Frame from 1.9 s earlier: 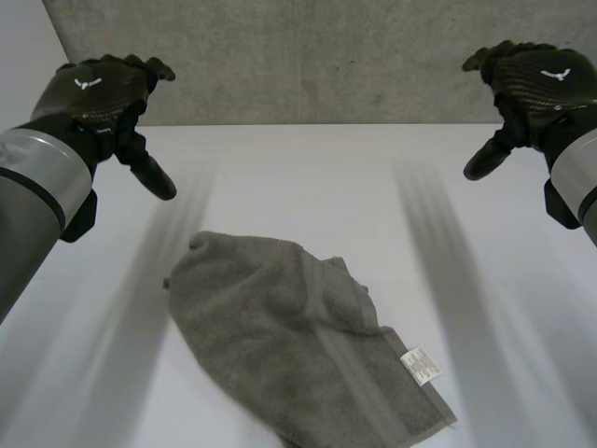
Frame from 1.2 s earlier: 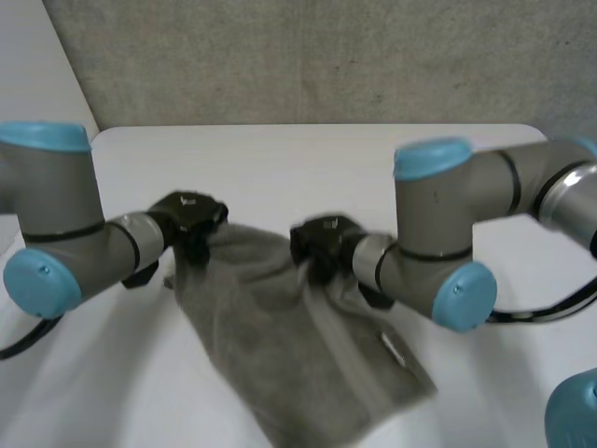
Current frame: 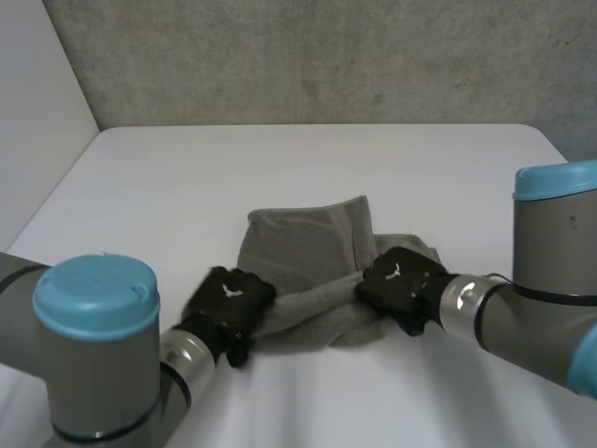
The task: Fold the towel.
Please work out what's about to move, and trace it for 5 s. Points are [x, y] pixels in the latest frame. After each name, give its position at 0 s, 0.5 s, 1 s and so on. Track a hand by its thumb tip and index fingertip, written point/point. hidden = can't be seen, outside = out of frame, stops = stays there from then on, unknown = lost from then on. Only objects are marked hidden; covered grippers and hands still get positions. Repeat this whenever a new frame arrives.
gray towel: [333, 286] [333, 286] [333, 286] [332, 291] [331, 299] [329, 307] [332, 313] [345, 321] [344, 320] [339, 314] [330, 303]
left robot hand: [239, 361]/[269, 301] [287, 291]/[321, 217] [307, 284]/[346, 212] [305, 293]/[346, 223] [302, 286]/[341, 210] [300, 278]/[337, 196] [324, 287]/[360, 212] [354, 330]/[388, 277] [343, 325]/[366, 296] [248, 287]/[263, 258] [197, 302]/[207, 225]
right robot hand: [407, 329]/[360, 293] [437, 297]/[393, 226] [442, 289]/[411, 239] [433, 305]/[404, 274] [425, 325]/[389, 289] [416, 346]/[374, 304] [423, 362]/[380, 322] [441, 380]/[402, 346] [443, 371]/[404, 337] [449, 348]/[412, 314] [448, 305]/[421, 272]

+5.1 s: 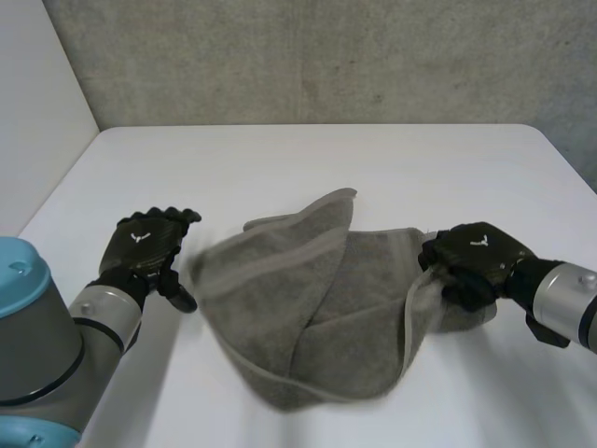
gray towel: [328, 301] [342, 292] [352, 291] [356, 290] [357, 290] [359, 289] [359, 289] [375, 256] [317, 254] [303, 242] [288, 230]
left robot hand: [189, 307]/[198, 218] [199, 315]/[240, 231] [224, 320]/[258, 268] [227, 323]/[258, 283] [226, 326]/[254, 293] [224, 329]/[250, 302] [226, 335]/[252, 311] [201, 267]/[226, 239] [147, 182]/[170, 152] [157, 234]/[181, 199] [167, 287]/[192, 246]
right robot hand: [448, 295]/[424, 262] [478, 265]/[455, 232] [487, 265]/[466, 232] [490, 267]/[471, 235] [491, 270]/[475, 238] [492, 273]/[479, 241] [491, 273]/[477, 240] [513, 204]/[495, 169] [483, 198]/[451, 171] [463, 230]/[429, 198] [443, 262]/[406, 225]

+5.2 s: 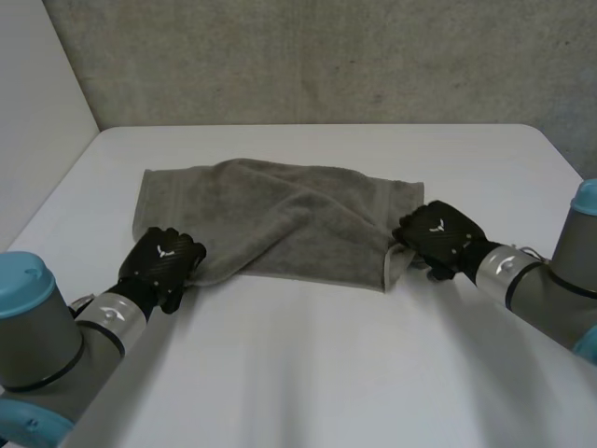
gray towel: [283, 225] [283, 225] [283, 225] [284, 224] [292, 214] [308, 194] [305, 217] [296, 245] [292, 243] [290, 238] [290, 238]
left robot hand: [171, 308]/[196, 265] [164, 301]/[187, 262] [155, 292]/[175, 257] [150, 287]/[168, 256] [143, 271]/[159, 238] [123, 236]/[141, 195] [98, 245]/[122, 201] [119, 246]/[143, 211] [160, 231]/[184, 181] [159, 215]/[190, 144] [140, 256]/[170, 173]
right robot hand: [435, 274]/[397, 236] [443, 292]/[401, 238] [426, 273]/[392, 228] [432, 259]/[409, 225] [464, 221]/[446, 191] [492, 177]/[477, 147] [515, 188]/[496, 166] [488, 210]/[465, 189] [454, 209]/[434, 172] [454, 215]/[432, 162] [460, 259]/[436, 215]

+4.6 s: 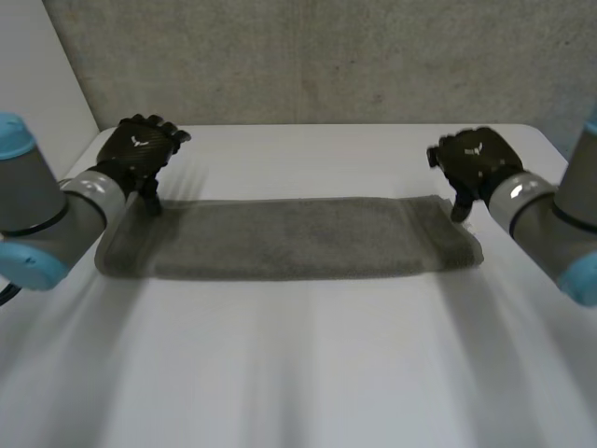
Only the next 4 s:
gray towel: [290, 238] [290, 238] [396, 250] [355, 255] [314, 260] [330, 264] [345, 267] [360, 271] [306, 268]
left robot hand: [155, 211]/[188, 137] [136, 267]/[166, 182] [132, 264]/[157, 179] [164, 273]/[195, 188] [196, 282]/[234, 196] [198, 284]/[237, 198] [200, 286]/[240, 200] [202, 288]/[243, 203] [202, 241]/[219, 143]
right robot hand: [457, 217]/[433, 161] [461, 270]/[437, 229] [595, 241]/[587, 203] [503, 280]/[477, 229] [410, 318]/[368, 256] [433, 308]/[398, 255] [456, 297]/[429, 255] [479, 287]/[460, 255] [280, 360]/[234, 321]

